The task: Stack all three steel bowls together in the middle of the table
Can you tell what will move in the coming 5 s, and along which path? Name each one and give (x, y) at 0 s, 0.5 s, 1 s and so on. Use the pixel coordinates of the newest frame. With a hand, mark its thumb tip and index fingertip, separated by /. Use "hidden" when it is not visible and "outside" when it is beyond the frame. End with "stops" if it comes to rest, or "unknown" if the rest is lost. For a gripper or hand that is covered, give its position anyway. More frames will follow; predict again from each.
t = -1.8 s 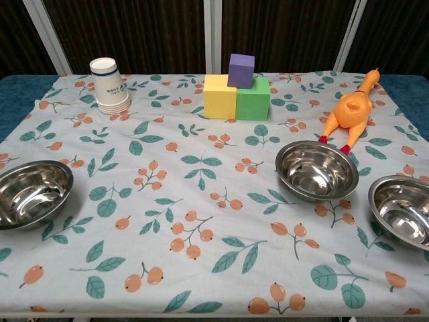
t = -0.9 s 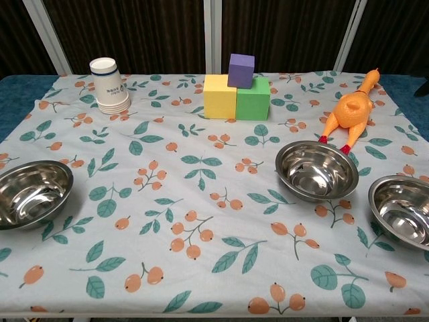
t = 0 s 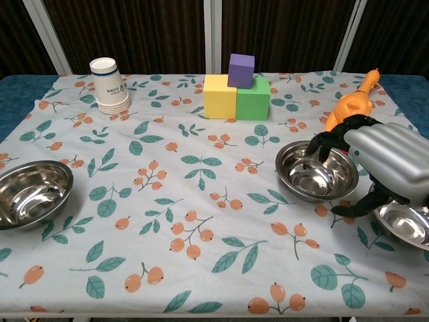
steel bowl: (316, 171) (316, 171) (316, 170) (309, 165) (269, 154) (229, 171) (225, 180) stops
right robot hand: (331, 210)/(322, 161) (306, 209)/(304, 176) (306, 198)/(306, 188) (302, 198)/(310, 194) (265, 191)/(272, 185) (228, 208)/(235, 202) (229, 226)/(214, 201) (275, 192)/(249, 153) outside outside (428, 264)/(419, 228)

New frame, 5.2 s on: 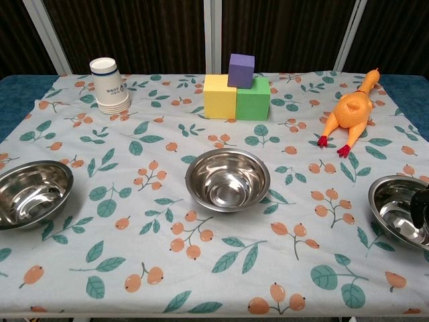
steel bowl: (413, 213) (413, 213) (417, 209) (401, 180) (267, 133) (223, 155) (226, 171) (229, 180) stops
right robot hand: (428, 264)/(419, 228) (424, 260)/(412, 237) (418, 250)/(420, 235) (398, 219)/(412, 211) (271, 174)/(280, 164) (246, 194)/(238, 180) (255, 201)/(237, 183) (271, 184)/(243, 155) (316, 105)/(288, 57) (378, 52)/(369, 0) (376, 68)/(361, 19)
left robot hand: outside outside outside outside outside outside outside outside outside (0, 205)/(30, 150) (0, 229)/(17, 186)

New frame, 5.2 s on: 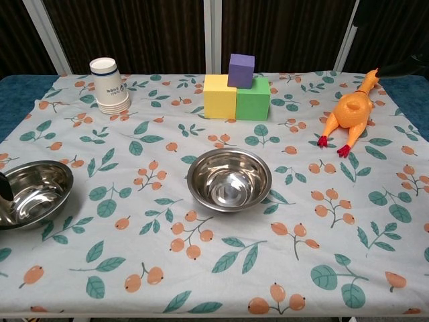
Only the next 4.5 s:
steel bowl: (26, 195) (19, 195) (25, 195) (28, 196) (54, 194) (56, 178) (117, 139) (206, 151) (224, 156) (228, 170)
right robot hand: (375, 75)/(357, 26) (380, 81)/(365, 35) (387, 89)/(371, 45) (393, 92)/(375, 50) (393, 98)/(378, 60) (394, 93)/(379, 54) (416, 33)/(412, 0) outside outside outside
left robot hand: (0, 238)/(11, 200) (0, 238)/(19, 215) (6, 238)/(20, 219) (25, 232)/(26, 217) (37, 227)/(30, 219) (41, 214)/(31, 207) (102, 175)/(91, 166) (179, 187)/(178, 176) (194, 189)/(198, 180) (194, 186)/(223, 165)

